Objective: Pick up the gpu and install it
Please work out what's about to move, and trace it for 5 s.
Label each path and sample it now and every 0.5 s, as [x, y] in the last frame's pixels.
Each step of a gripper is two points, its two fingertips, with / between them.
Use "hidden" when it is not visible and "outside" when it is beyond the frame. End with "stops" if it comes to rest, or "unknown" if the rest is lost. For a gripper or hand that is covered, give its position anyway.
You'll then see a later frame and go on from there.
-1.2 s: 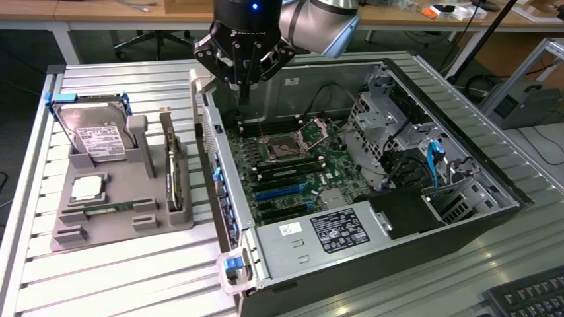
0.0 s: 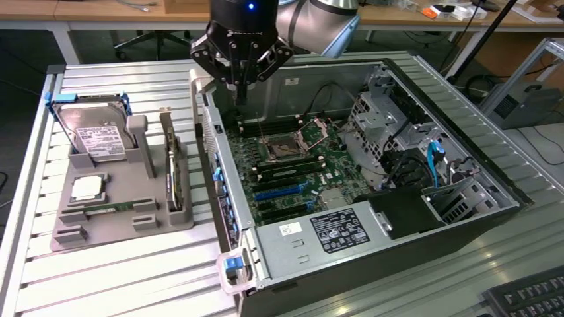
black robot gripper: [239, 104]/[244, 104] [237, 104]/[243, 104] [236, 105]/[241, 105] [234, 105]/[239, 105] [233, 105]/[238, 105] [231, 105]/[237, 105] [230, 105]/[235, 105] [229, 105]/[234, 105] [227, 105]/[233, 105] stops

